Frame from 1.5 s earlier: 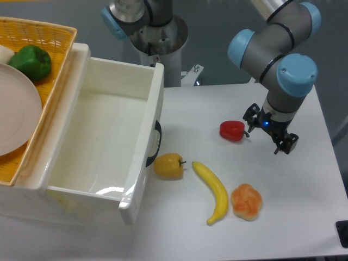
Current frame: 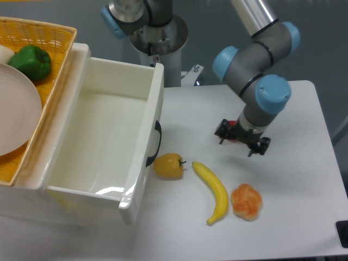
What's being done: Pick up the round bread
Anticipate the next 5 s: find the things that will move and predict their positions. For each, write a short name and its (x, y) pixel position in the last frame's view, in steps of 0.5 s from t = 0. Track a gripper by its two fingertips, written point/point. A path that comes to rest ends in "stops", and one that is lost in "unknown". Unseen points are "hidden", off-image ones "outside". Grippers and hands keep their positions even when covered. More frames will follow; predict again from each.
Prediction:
round orange bread roll: (246, 202) (246, 202) (246, 202) (245, 202) (244, 202) (246, 206) (246, 206) (246, 206) (247, 206) (250, 207) (265, 189)
gripper: (249, 152)/(223, 141) (256, 176)/(230, 165) (260, 186)/(236, 176) (261, 188)/(238, 179) (250, 186)/(243, 183) (247, 183)/(247, 183) (268, 192)/(240, 181) (266, 202)/(238, 192) (257, 201)/(242, 195) (250, 198)/(250, 198) (258, 185)/(258, 185)

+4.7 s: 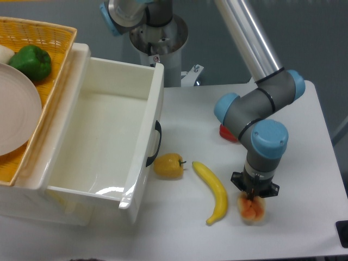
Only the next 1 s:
round orange bread roll: (251, 207) (271, 181) (291, 154)
gripper: (251, 196)/(251, 196) (265, 173)/(265, 173) (296, 140)/(296, 140)

